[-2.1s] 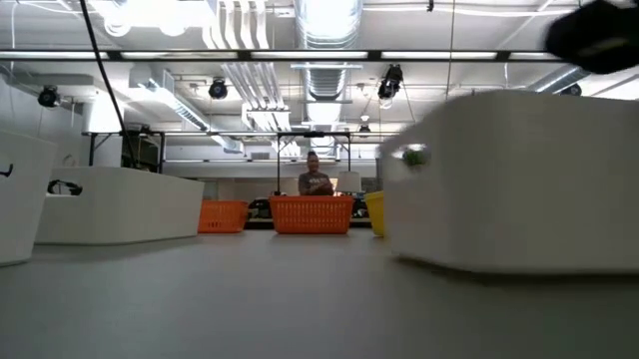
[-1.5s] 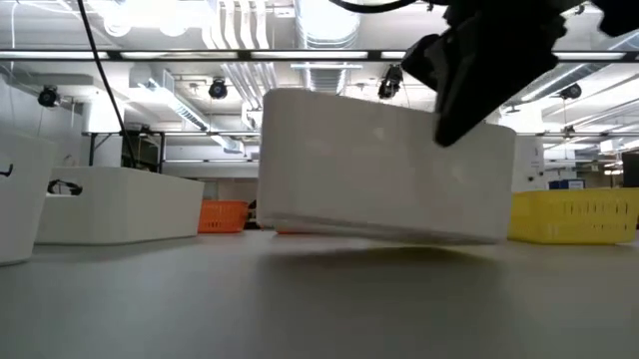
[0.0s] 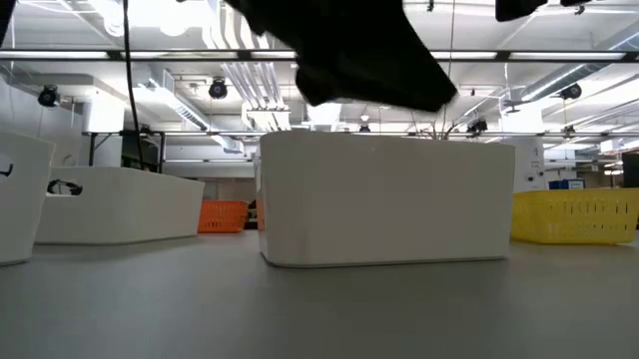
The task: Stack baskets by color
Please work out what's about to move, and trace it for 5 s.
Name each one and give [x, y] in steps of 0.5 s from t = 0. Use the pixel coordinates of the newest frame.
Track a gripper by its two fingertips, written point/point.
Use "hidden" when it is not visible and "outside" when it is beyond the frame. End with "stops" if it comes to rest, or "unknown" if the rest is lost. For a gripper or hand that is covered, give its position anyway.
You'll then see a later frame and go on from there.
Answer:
white plastic bin: [385, 198] [382, 198] [325, 142] [233, 49] [139, 31] [45, 32] [15, 85] [25, 76] [12, 69] [8, 75] [6, 84]
robot's left gripper: [426, 95]/[434, 86] [441, 139]/[459, 130] [422, 143]/[422, 143] outside outside outside outside outside outside outside outside

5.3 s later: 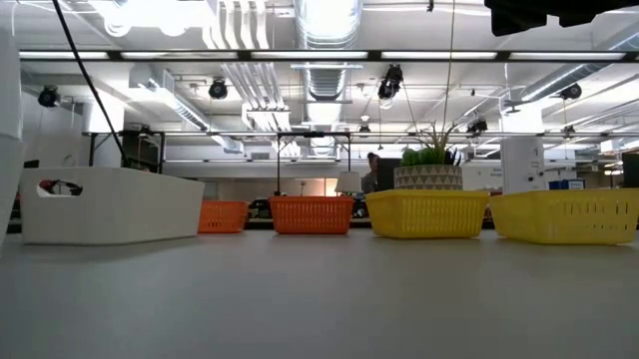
robot's left gripper: outside outside outside outside [12, 30]/[12, 30] [175, 72]/[175, 72] [289, 65]/[289, 65] [295, 71]/[295, 71] [252, 22]/[252, 22] outside outside
robot's right gripper: outside outside outside outside outside/[491, 0] [500, 0]/[492, 3] [469, 27]/[465, 30] [408, 53]/[408, 54] [337, 78]/[337, 78] [275, 110]/[275, 110] [233, 153]/[237, 152]

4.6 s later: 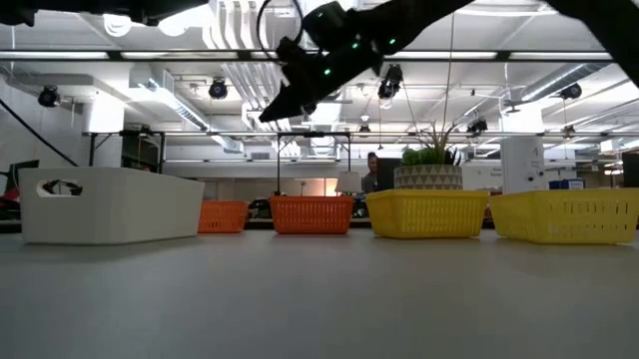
orange plastic basket: [214, 216] [214, 216] [214, 216] [214, 216] [214, 216] [226, 202] [246, 178] [267, 172] [288, 177] [310, 182] [310, 208]
robot's right gripper: [265, 116]/[265, 116] [228, 164]/[233, 162] [225, 186]/[228, 180] [229, 201]/[233, 196] [230, 201]/[233, 197] [236, 205]/[237, 205] [252, 166]/[252, 166] [307, 143]/[307, 143] [326, 155]/[326, 155] [338, 166]/[338, 166] [342, 190]/[342, 188]

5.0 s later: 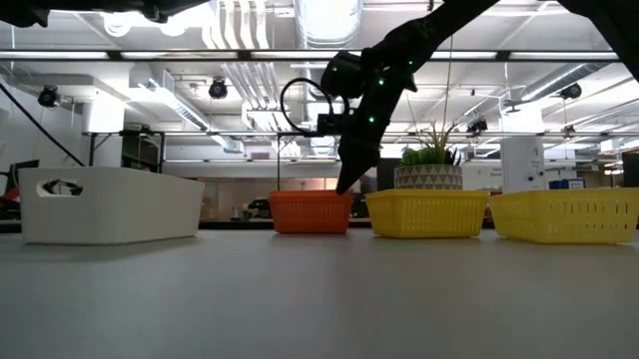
yellow plastic basket: [427, 213] [427, 213] [427, 213] [427, 213] [427, 213] [422, 214] [396, 214] stops
yellow plastic basket: [566, 215] [566, 215] [566, 215] [566, 215] [566, 215] [567, 215] [573, 211] [547, 160] [409, 95] [393, 148] [393, 167]
robot's left gripper: outside outside outside [235, 1]/[235, 1] outside stops
robot's right gripper: [342, 190]/[342, 188] [350, 171]/[351, 170] [364, 128]/[366, 131] [482, 142]/[496, 144] [500, 177]/[519, 176] [522, 207]/[538, 205] [568, 201]/[568, 201] [578, 126]/[578, 126] [438, 90]/[438, 90] [419, 138]/[419, 138] [413, 155]/[413, 155]

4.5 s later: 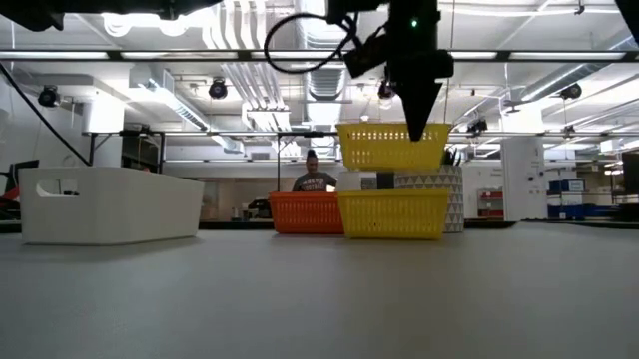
yellow plastic basket: [393, 148] [393, 167] [393, 187] [392, 208] stops
robot's left gripper: outside outside outside outside outside [235, 47]/[235, 47] outside outside outside outside outside
robot's right gripper: [419, 138]/[419, 138] [413, 155]/[413, 155] [415, 168]/[415, 166] [406, 141]/[406, 141] [370, 104]/[370, 104] [391, 55]/[391, 55] [411, 15]/[411, 15] [413, 35]/[413, 35] [416, 39]/[416, 39] [428, 33]/[428, 33] [430, 35]/[430, 36]

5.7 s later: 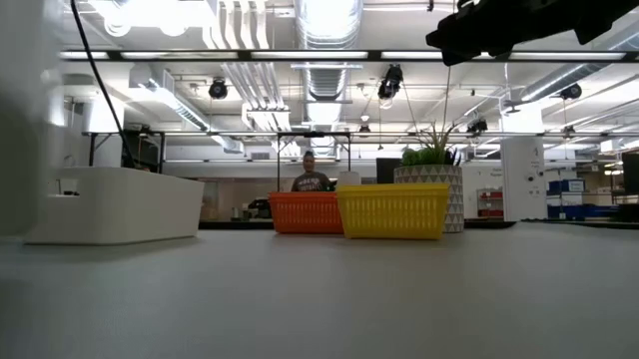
white plastic bin: [15, 75] [153, 15] [155, 48] [120, 78] [95, 106] [112, 120] [113, 128] [120, 155] [124, 170] stops
white plastic bin: [15, 125] [157, 36] [160, 66] [121, 98] [94, 126] [112, 141] [114, 149] [120, 175] [123, 188] stops
robot's left gripper: outside outside [205, 31]/[205, 31] [182, 86]/[182, 86] [153, 114]/[153, 114] [170, 120]/[170, 120] [179, 126]/[179, 126] [171, 131]/[180, 131] [232, 108]/[235, 103] [212, 77]/[211, 77] [171, 66]/[171, 66]
robot's right gripper: [431, 36]/[431, 36] [433, 42]/[433, 42] [435, 46]/[435, 46] [433, 56]/[433, 56] [434, 57]/[434, 57] [434, 57]/[434, 57] [435, 61]/[435, 61] [436, 62]/[436, 62] [440, 71]/[440, 71] [439, 100]/[439, 100] [468, 86]/[468, 86]

